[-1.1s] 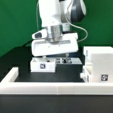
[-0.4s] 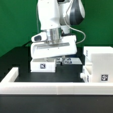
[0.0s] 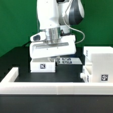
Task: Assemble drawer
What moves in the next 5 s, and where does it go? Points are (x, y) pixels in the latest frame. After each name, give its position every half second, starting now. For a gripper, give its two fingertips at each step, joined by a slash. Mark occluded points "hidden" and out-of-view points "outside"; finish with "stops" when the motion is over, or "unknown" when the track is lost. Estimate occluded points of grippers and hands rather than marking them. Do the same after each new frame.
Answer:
white drawer with knob: (43, 65) (47, 63) (55, 60) (60, 62) (67, 63) (72, 63) (74, 64) (75, 65) (77, 65) (81, 65) (83, 65)
gripper: (53, 66)/(56, 66) (57, 63)/(58, 63) (66, 59)/(68, 59) (65, 60)/(66, 60) (64, 61)/(65, 60) (65, 62)/(65, 62) (68, 64)/(67, 63) (67, 64)/(67, 63) (70, 63)/(70, 63) (75, 63)/(75, 63) (77, 63)/(77, 63)

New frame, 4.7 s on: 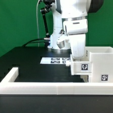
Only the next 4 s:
white drawer with knob: (83, 65) (83, 64) (83, 64) (84, 64) (85, 64) (86, 64) (90, 64) (95, 64) (98, 64)
gripper: (77, 63)/(77, 63) (78, 63)/(77, 60) (71, 56)/(70, 51) (65, 61)/(64, 55) (72, 71)/(71, 63) (72, 70)/(72, 64) (73, 69)/(72, 64) (85, 72)/(82, 66) (66, 70)/(65, 63)

